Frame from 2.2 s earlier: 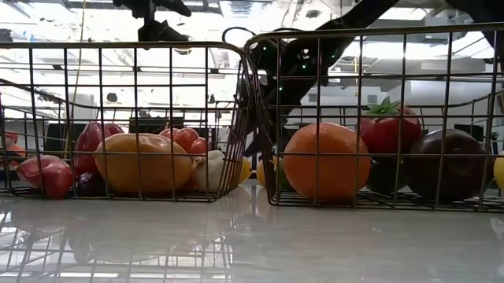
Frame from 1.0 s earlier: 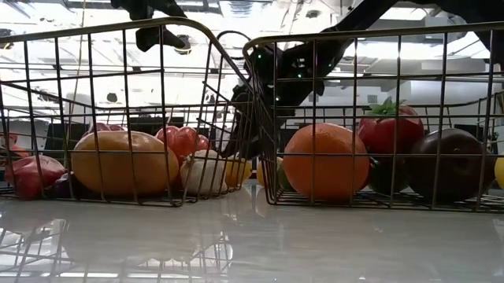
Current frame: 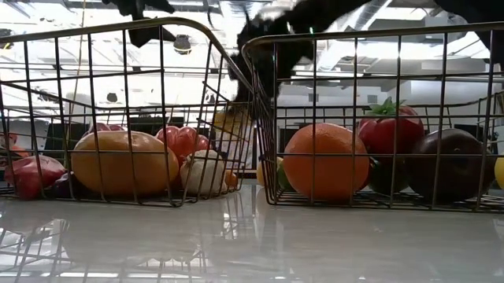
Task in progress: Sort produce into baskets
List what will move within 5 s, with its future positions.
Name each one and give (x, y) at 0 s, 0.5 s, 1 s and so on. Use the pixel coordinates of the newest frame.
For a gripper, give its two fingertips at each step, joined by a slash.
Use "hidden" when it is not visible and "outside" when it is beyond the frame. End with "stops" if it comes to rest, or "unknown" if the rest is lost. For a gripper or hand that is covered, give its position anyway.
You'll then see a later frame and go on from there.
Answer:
yellow lemon: (233, 123) (227, 132) (221, 148) (217, 165) (217, 165) (220, 166) (222, 166) stops
wire basket: (110, 115) (110, 115) (110, 115) (110, 115) (111, 115) (114, 117) (118, 118) (124, 116) (123, 112) stops
tan potato: (124, 164) (123, 164) (118, 163) (112, 163) (115, 163) (121, 163) (130, 163) (143, 159) (122, 163) stops
white garlic bulb: (203, 173) (203, 173) (199, 173) (194, 173) (196, 173) (201, 173) (207, 173) (217, 171) (198, 171) (196, 171) (194, 170)
ribbed red tomato: (181, 153) (176, 153) (170, 155) (166, 158) (168, 158) (173, 159) (177, 159) (175, 160) (170, 160) (166, 160) (162, 160)
small red vegetable: (35, 176) (35, 176) (34, 176) (34, 176) (37, 176) (46, 176) (59, 175) (88, 171) (75, 175) (80, 174) (85, 173)
robot's left gripper: (175, 39)/(173, 14) (170, 56)/(171, 35) (172, 51)/(173, 27) (183, 48)/(171, 13) (219, 112)/(216, 89) (224, 131)/(214, 130) (231, 129)/(218, 130) (232, 152)/(214, 159) (233, 144)/(209, 148) (237, 142)/(203, 151) (247, 159)/(217, 172)
robot's right gripper: (232, 117)/(238, 131) (219, 63)/(221, 91) (231, 39)/(232, 73) (277, 21)/(286, 41) (331, 2)/(338, 17) outside outside outside outside outside outside

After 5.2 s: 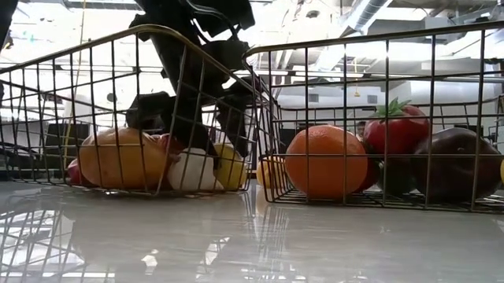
yellow lemon: (224, 167) (210, 168) (198, 169) (194, 170) (193, 169) (197, 167) (185, 149) (209, 74) (311, 18) (380, 136) (392, 175)
wire basket: (123, 112) (118, 118) (115, 119) (115, 118) (116, 115) (118, 109) (115, 115) stops
tan potato: (123, 160) (114, 163) (106, 164) (107, 163) (110, 160) (115, 156) (110, 162) stops
white garlic bulb: (193, 170) (187, 172) (183, 173) (183, 173) (185, 171) (190, 168) (186, 171) stops
ribbed red tomato: (161, 160) (156, 160) (147, 159) stops
small red vegetable: (87, 172) (69, 175) (54, 175) (54, 174) (55, 172) (59, 169) (52, 174) stops
robot's left gripper: (240, 162)/(215, 173) (216, 156)/(201, 159) (205, 125)/(196, 124) (196, 150)/(166, 152) (209, 154)/(168, 159) (206, 168)/(174, 174) (205, 141)/(177, 143) (202, 81)/(180, 69) (317, 1)/outside (299, 55)/(321, 22) (255, 121)/(280, 105)

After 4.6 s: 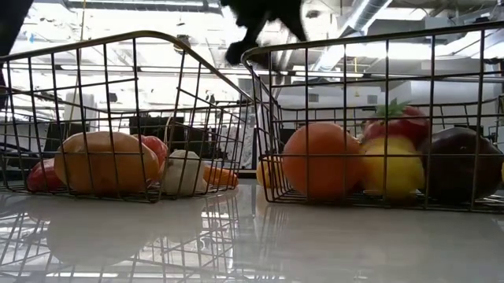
yellow lemon: (391, 167) (392, 175) (395, 175) (412, 176) (428, 177) stops
golden yellow fruit: (273, 172) (273, 172) (273, 172) (272, 172) (274, 138) (292, 57) (303, 132) (302, 144) stops
wire basket: (113, 117) (113, 117) (113, 117) (113, 117) (113, 117) (113, 117) (113, 117) (113, 117) (102, 113) (90, 108) (79, 104)
wire basket: (379, 120) (379, 120) (380, 119) (387, 114) (392, 109) stops
tan potato: (106, 164) (106, 164) (106, 164) (106, 164) (106, 164) (106, 164) (106, 164) (106, 164) (89, 163) (72, 163) (55, 163)
white garlic bulb: (184, 173) (184, 173) (184, 173) (184, 173) (184, 173) (184, 173) (184, 173) (184, 173) (176, 173) (168, 172) (160, 172)
ribbed red tomato: (143, 160) (143, 160) (143, 160) (143, 160) (143, 160) (143, 160) (143, 160) (143, 160) (129, 159) (115, 158) (101, 157)
large orange: (323, 160) (324, 161) (326, 161) (341, 161) (359, 161) stops
robot's left gripper: (284, 74)/(308, 48) (251, 125)/(276, 110) (258, 154)/(287, 141) (255, 181)/(287, 171) (259, 177)/(279, 172) (291, 79)/(305, 51) (287, 77)/(306, 34) (224, 98)/(221, 83) (202, 151)/(201, 147) (187, 156)/(182, 163) (179, 162)/(169, 167)

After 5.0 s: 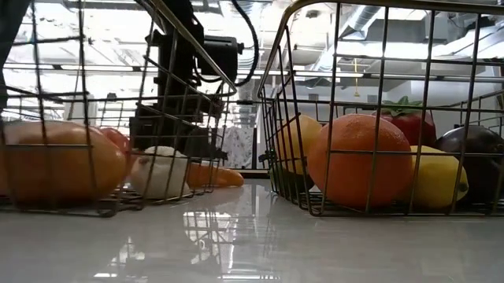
orange carrot: (209, 176) (209, 176) (209, 176) (210, 176) (210, 175) (212, 170) (224, 84) (126, 21) (90, 105) (86, 129) (88, 132)
robot's left gripper: (179, 162)/(169, 167) (192, 154)/(187, 153) (203, 153)/(195, 145) (204, 173)/(193, 167) (204, 173)/(199, 172) (206, 168)/(203, 165) (221, 88)/(219, 79) (126, 28)/(116, 8) (117, 52)/(95, 19) (147, 46)/(146, 29) (139, 35)/(141, 23)
robot's right gripper: outside outside outside outside outside outside outside outside outside outside (370, 33)/(378, 58)

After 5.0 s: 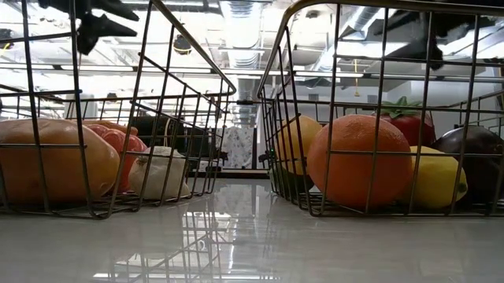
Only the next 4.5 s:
robot's left gripper: (139, 35)/(141, 23) (129, 30)/(130, 23) (144, 48)/(144, 48) (142, 99)/(142, 99) (144, 99)/(144, 99) (141, 105)/(141, 105) stops
robot's right gripper: (370, 33)/(378, 58) (402, 33)/(404, 63) (390, 46)/(390, 77) (387, 48)/(382, 79) (380, 84)/(383, 107) (380, 90)/(384, 105) stops

